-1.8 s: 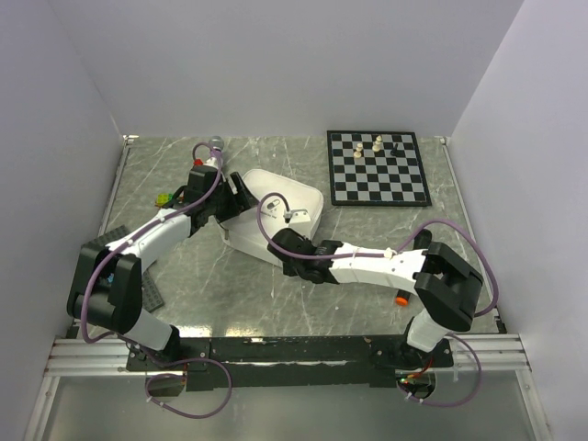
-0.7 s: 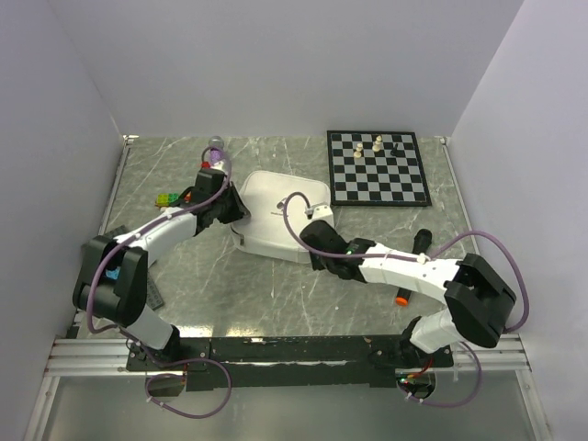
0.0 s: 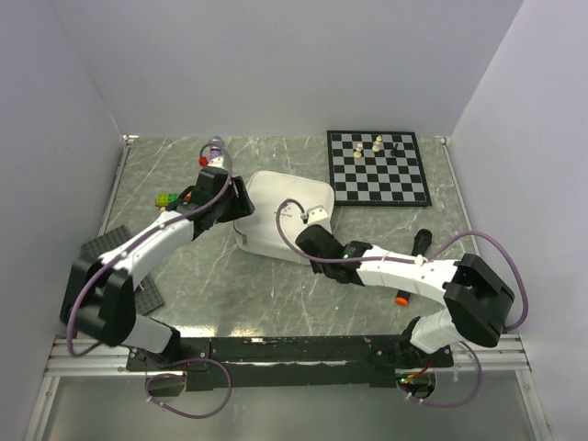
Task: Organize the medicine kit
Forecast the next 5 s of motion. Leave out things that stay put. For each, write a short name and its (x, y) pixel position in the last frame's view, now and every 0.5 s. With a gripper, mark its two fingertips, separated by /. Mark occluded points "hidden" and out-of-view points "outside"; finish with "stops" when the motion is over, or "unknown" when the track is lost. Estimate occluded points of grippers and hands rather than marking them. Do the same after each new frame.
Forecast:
white zippered medicine case: (284, 217) (288, 225) (315, 224) (322, 228) (319, 228) (315, 228) (312, 228) (313, 224) (313, 224) (318, 219) (307, 229)
robot's left gripper: (235, 213)/(254, 208) (259, 254)/(279, 249) (280, 246)/(280, 246) (257, 252)/(257, 252) (250, 247)/(267, 239) (253, 242)/(270, 233) (245, 220)/(261, 211) (262, 209)/(262, 208) (263, 203)/(264, 203) (266, 202)/(267, 202) (234, 219)/(254, 213)
robot's right gripper: (319, 256)/(319, 256) (292, 282)/(292, 282) (309, 280)/(309, 280) (342, 275)/(342, 275) (343, 275)/(343, 275) (320, 279)/(320, 279) (310, 282)/(310, 282) (305, 281)/(305, 281) (317, 276)/(317, 276) (333, 264)/(333, 264) (317, 276)/(317, 276)

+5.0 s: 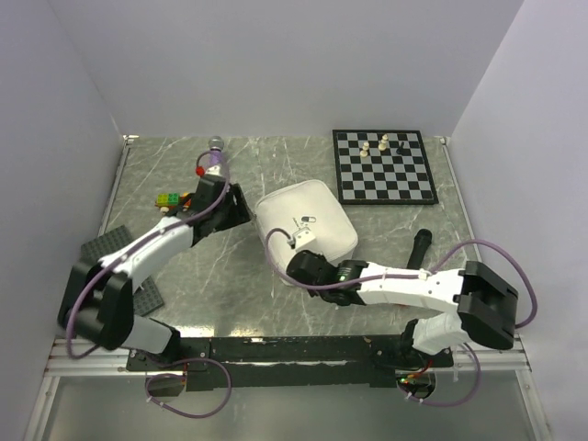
white zippered medicine case: (306, 230) (300, 230) (300, 231) (300, 232) (295, 229) (291, 227) (286, 224) (286, 224) (286, 223) (285, 220) (284, 218)
robot's left gripper: (232, 222)/(252, 215) (255, 264)/(275, 254) (261, 261)/(268, 258) (263, 259)/(263, 259) (258, 254)/(258, 253) (240, 230)/(240, 230) (220, 193)/(239, 183) (239, 251)/(260, 238) (252, 242)/(253, 242) (245, 237)/(245, 237) (240, 221)/(240, 221)
robot's right gripper: (313, 277)/(313, 277) (298, 279)/(298, 279) (293, 281)/(293, 281) (296, 280)/(296, 280) (343, 261)/(343, 261) (318, 272)/(318, 272) (289, 277)/(289, 277) (284, 277)/(284, 277) (287, 276)/(287, 276) (328, 250)/(328, 250) (335, 237)/(335, 237)

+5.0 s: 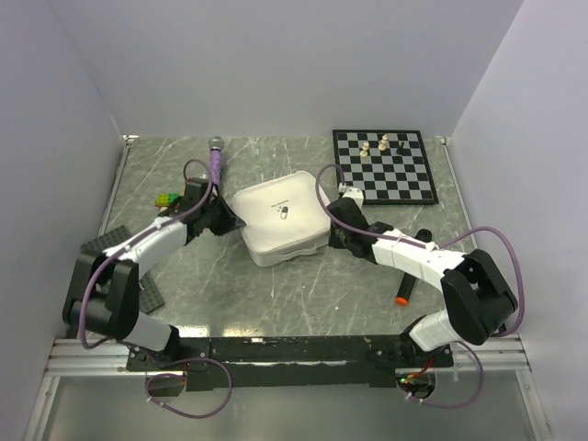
white zippered medicine case: (284, 218) (278, 220) (271, 222) (270, 222) (270, 222) (270, 222) (271, 222) (264, 227) (261, 227) (269, 225) (271, 228)
robot's left gripper: (241, 224)/(241, 223) (227, 202)/(231, 198) (212, 222)/(232, 206) (244, 284)/(262, 262) (255, 278)/(272, 257) (260, 270)/(266, 262) (262, 262)/(265, 259) (242, 259)/(242, 259) (230, 262)/(230, 262) (228, 245)/(228, 245) (216, 234)/(225, 228)
robot's right gripper: (336, 236)/(336, 236) (303, 262)/(303, 262) (306, 266)/(306, 266) (306, 265)/(306, 265) (306, 266)/(306, 266) (304, 267)/(304, 267) (303, 267)/(303, 267) (302, 267)/(302, 267) (319, 237)/(319, 237) (327, 243)/(327, 243) (316, 263)/(316, 263)

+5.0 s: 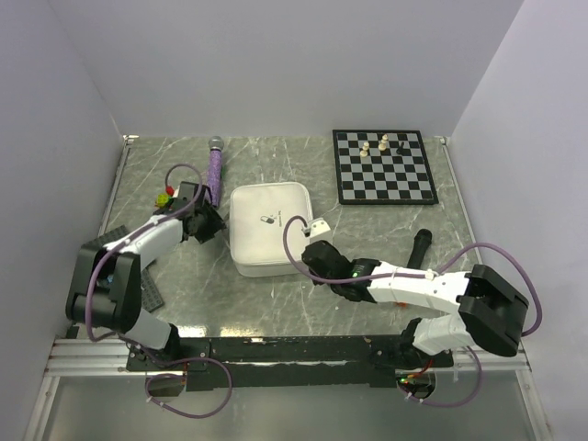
white zippered medicine case: (271, 229) (271, 229) (272, 229) (273, 229) (276, 217) (271, 214) (269, 213) (281, 217) stops
robot's left gripper: (213, 234)/(224, 226) (212, 245)/(225, 234) (218, 249)/(230, 240) (227, 243)/(227, 243) (232, 237)/(232, 237) (227, 236)/(227, 236) (228, 235)/(228, 235) (240, 234)/(240, 234) (221, 238)/(240, 235) (196, 216)/(225, 204) (192, 236)/(218, 219)
robot's right gripper: (315, 265)/(315, 265) (315, 266)/(315, 266) (316, 267)/(316, 267) (317, 265)/(317, 265) (325, 242)/(325, 242) (322, 236)/(322, 236) (320, 230)/(320, 230) (329, 241)/(329, 241) (332, 242)/(353, 236) (331, 226)/(362, 220) (330, 235)/(360, 231)

